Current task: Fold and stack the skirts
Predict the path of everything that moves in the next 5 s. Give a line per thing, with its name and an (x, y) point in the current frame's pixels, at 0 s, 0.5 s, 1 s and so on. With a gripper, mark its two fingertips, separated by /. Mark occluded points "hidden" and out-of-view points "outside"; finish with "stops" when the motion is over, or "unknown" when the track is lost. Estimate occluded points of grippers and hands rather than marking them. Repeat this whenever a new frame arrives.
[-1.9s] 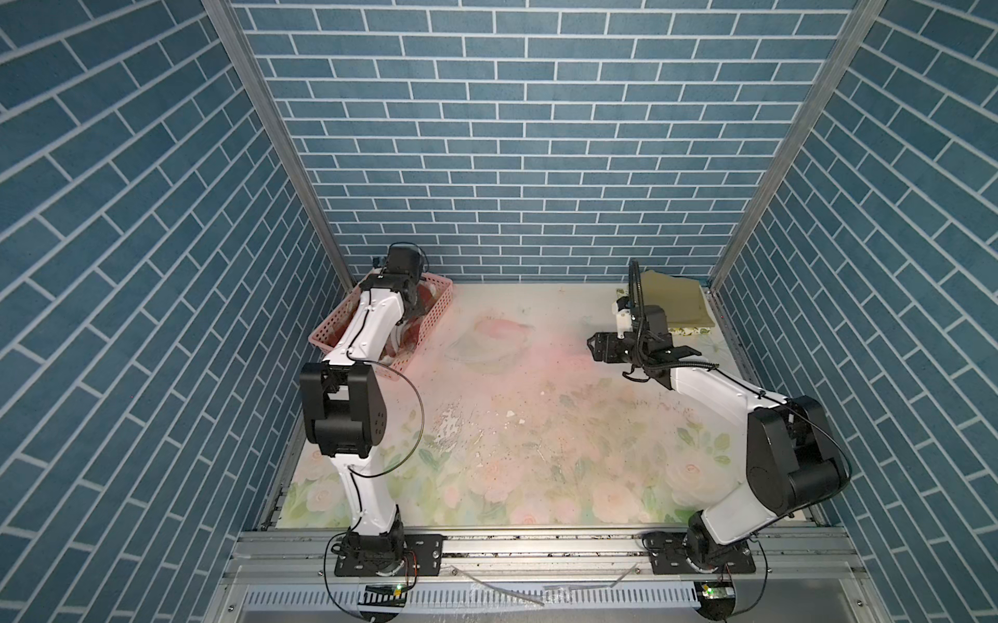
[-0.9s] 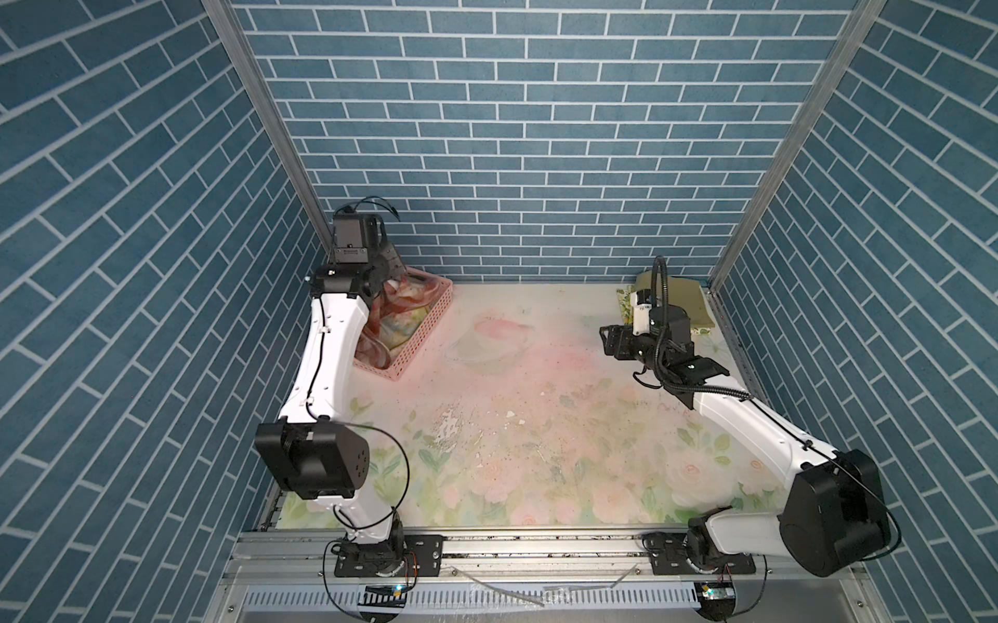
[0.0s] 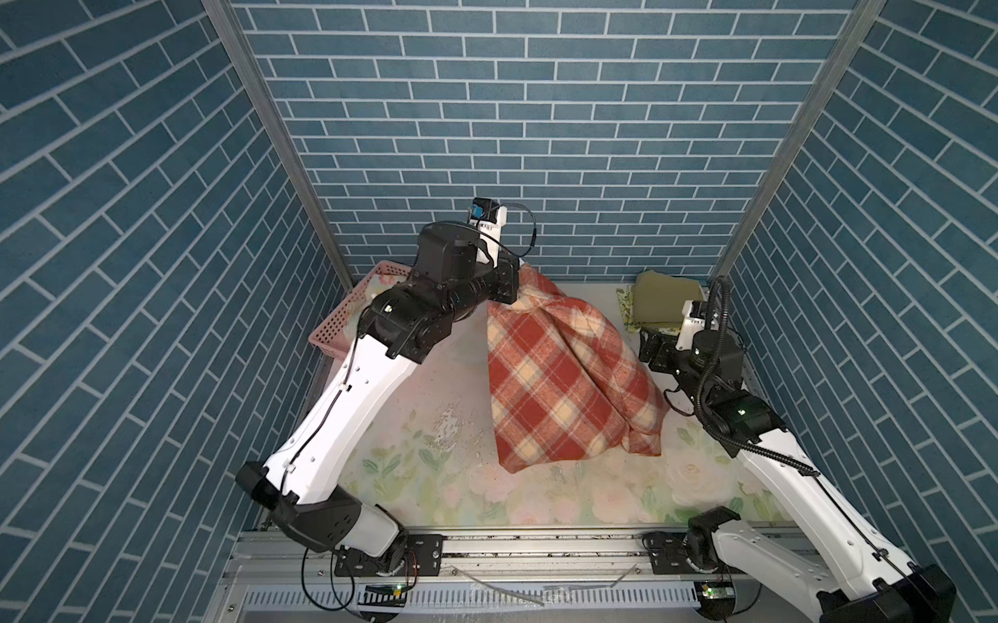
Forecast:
red plaid skirt: (564, 378) (536, 386) (515, 391) (516, 390) (525, 389) (530, 388) (531, 385) (532, 385) (526, 382) (519, 378) (512, 376)
robot's left gripper: (516, 258)/(517, 258) (471, 306)/(506, 307) (455, 345)/(490, 345) (443, 368)/(475, 360) (450, 364)/(482, 358) (519, 386)/(549, 399) (567, 430)/(590, 454) (584, 445)/(585, 445) (540, 438)/(541, 439) (526, 439)/(526, 439) (507, 445)/(508, 445)
robot's right gripper: (643, 329)/(677, 335) (626, 355)/(661, 359) (567, 415)/(595, 403) (561, 412)/(561, 412) (618, 357)/(622, 359) (628, 358)/(650, 368) (666, 383)/(685, 399) (662, 384)/(683, 399) (619, 391)/(641, 396) (609, 383)/(627, 385) (618, 371)/(631, 373)

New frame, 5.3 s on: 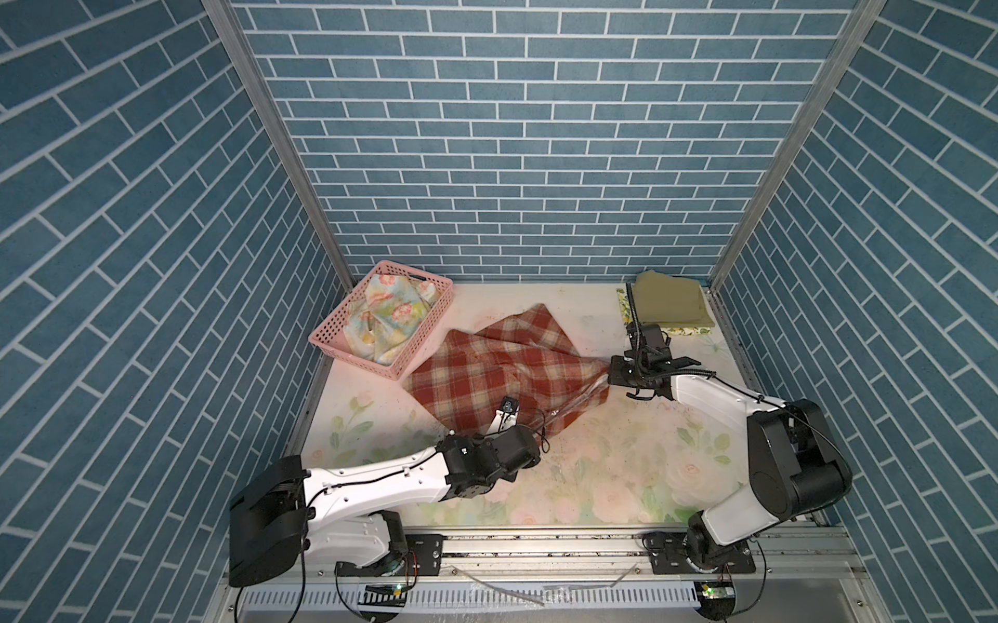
red plaid skirt: (508, 377) (558, 344) (568, 308) (565, 314) (563, 348) (557, 380) (555, 386) (552, 388) (544, 391) (537, 395) (532, 399)
robot's left gripper: (504, 445)/(504, 445) (494, 348)/(495, 348) (463, 228)/(464, 228) (476, 251)/(477, 252) (482, 414)/(507, 425) (465, 409)/(501, 417) (465, 442)/(498, 447) (486, 453)/(502, 453) (462, 452)/(463, 452) stops
robot's right gripper: (614, 371)/(615, 371) (652, 293)/(653, 293) (658, 215)/(660, 215) (664, 257)/(665, 257) (647, 391)/(676, 399) (636, 405)/(662, 416) (628, 420)/(651, 430) (631, 418)/(653, 429) (631, 417)/(655, 427) (613, 373)/(632, 380) (593, 370)/(601, 372)

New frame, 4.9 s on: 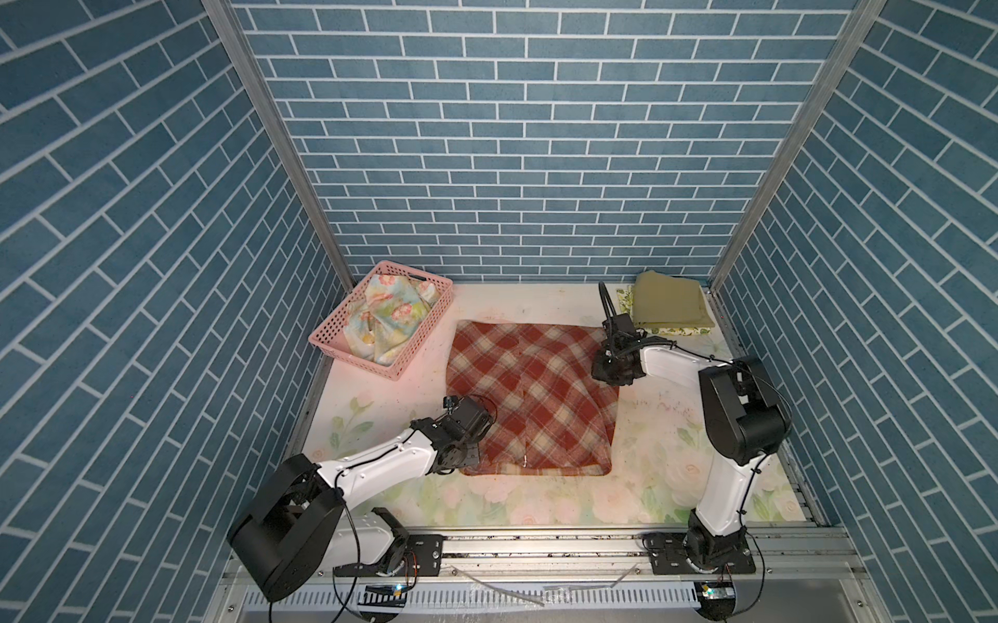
red plaid skirt: (532, 399) (534, 398) (541, 397) (542, 399) (541, 399) (547, 401) (554, 405) (554, 405) (544, 396) (515, 396) (512, 395)
robot's left gripper: (461, 455)/(462, 454) (464, 450)/(465, 449) (464, 447)/(465, 447) (466, 444)/(467, 443) (466, 443)/(467, 443) (458, 445)/(468, 444) (445, 442)/(474, 440) (448, 439)/(478, 437) (454, 428)/(480, 425) stops
robot's right gripper: (593, 372)/(606, 375) (601, 371)/(601, 371) (633, 364)/(640, 367) (616, 394)/(634, 398) (613, 434)/(613, 434) (628, 456)/(629, 457) (634, 427)/(657, 440) (632, 423)/(633, 424) (611, 369)/(612, 369) (504, 348)/(505, 348) (525, 346)/(550, 351)

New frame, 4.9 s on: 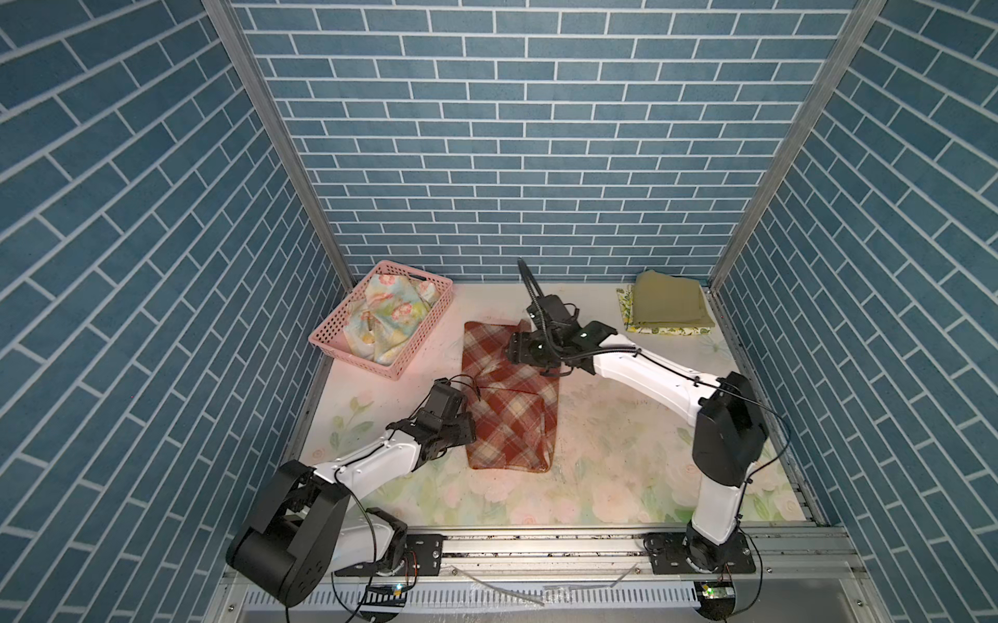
red plaid skirt: (511, 396) (515, 392) (540, 390) (566, 388) stops
robot's left gripper: (454, 432)/(475, 428) (491, 430)/(509, 428) (585, 432)/(606, 429) (515, 446)/(548, 447) (523, 357)/(552, 364) (517, 342)/(539, 346) (527, 341)/(549, 341) (532, 339)/(555, 337) (539, 340)/(554, 339) (538, 335)/(539, 335) (493, 362)/(495, 362)
robot's right gripper: (504, 350)/(529, 354) (597, 341)/(620, 352) (661, 329)/(684, 344) (644, 354)/(668, 367) (634, 365)/(658, 377) (638, 368)/(660, 380) (636, 367)/(657, 379) (636, 367)/(656, 380) (636, 367)/(657, 379) (637, 367)/(657, 379) (631, 380)/(653, 390)

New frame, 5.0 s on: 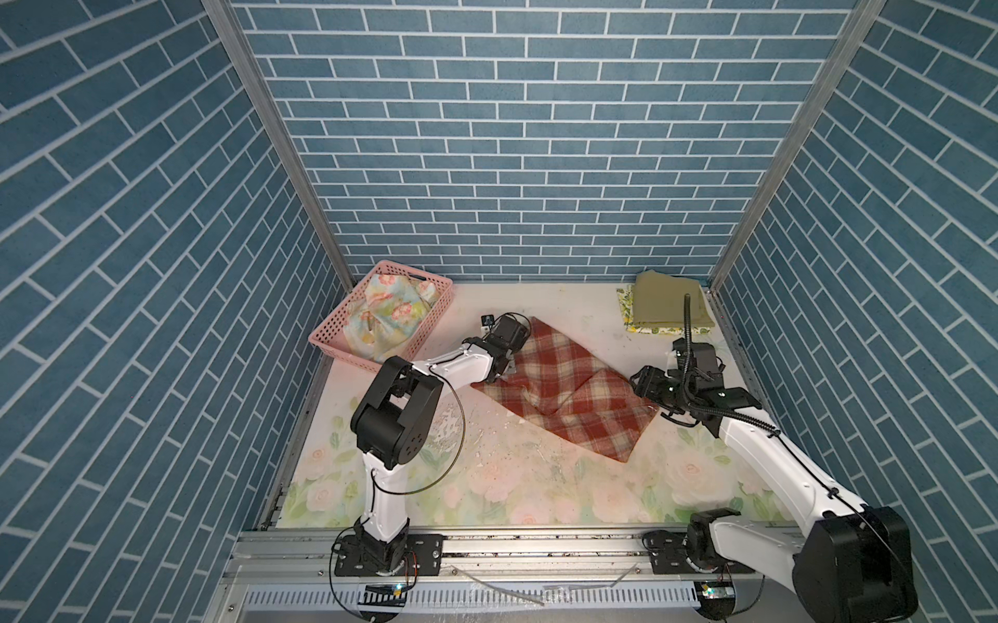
red plaid skirt: (566, 388) (564, 389) (559, 386) (537, 371) (532, 374) (527, 376) (522, 378) (522, 378) (522, 377) (516, 382) (513, 385)
robot's left gripper: (493, 362)/(495, 362) (471, 369)/(490, 367) (470, 375)/(485, 373) (447, 394)/(459, 391) (447, 417)/(461, 414) (449, 418)/(462, 415) (451, 417)/(463, 414) (454, 415)/(465, 412) (457, 416)/(462, 415) (442, 424)/(447, 423) (437, 431)/(454, 426)
robot's right gripper: (631, 380)/(653, 390) (636, 386)/(660, 399) (622, 389)/(643, 402) (576, 334)/(594, 341) (574, 315)/(597, 317) (540, 342)/(563, 339) (565, 344)/(565, 344) (602, 380)/(624, 385) (600, 365)/(621, 373) (598, 360)/(598, 360) (599, 355)/(599, 355)

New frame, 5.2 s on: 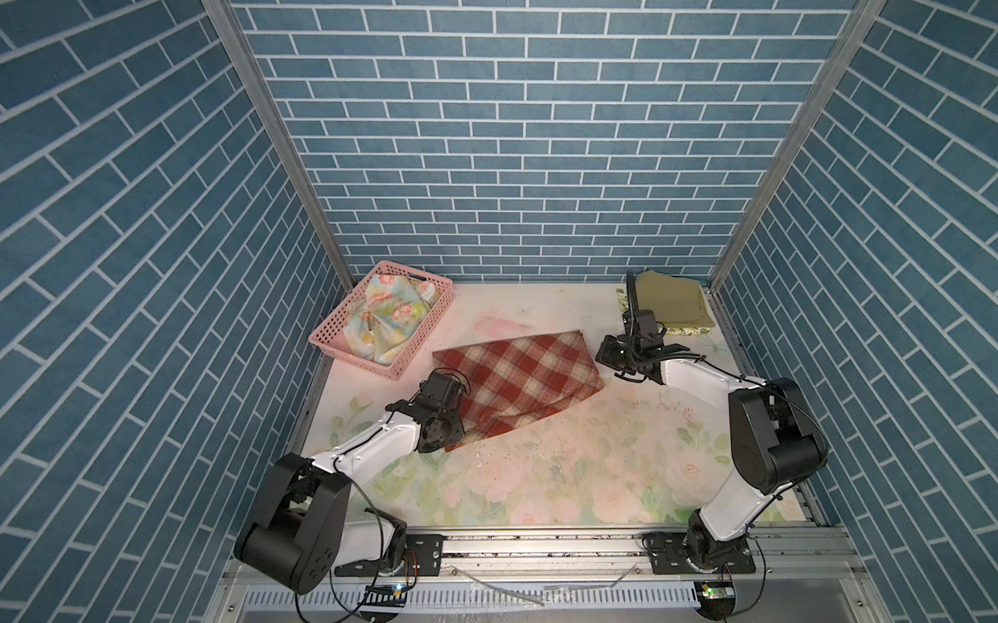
robot's left gripper: (444, 437)/(455, 433) (448, 427)/(451, 426) (442, 430)/(454, 426) (451, 420)/(452, 420) (448, 413)/(449, 413) (440, 414)/(441, 413) (439, 439)/(440, 439) (434, 450)/(446, 445) (422, 441)/(452, 431) (421, 431)/(450, 421) (434, 408)/(460, 399)
robot's right gripper: (599, 353)/(600, 353) (593, 352)/(604, 356) (589, 355)/(601, 359) (586, 358)/(599, 362) (586, 370)/(587, 371) (595, 359)/(596, 359) (597, 370)/(598, 370) (591, 377)/(608, 381) (590, 380)/(610, 394) (580, 371)/(595, 385) (593, 379)/(594, 380)

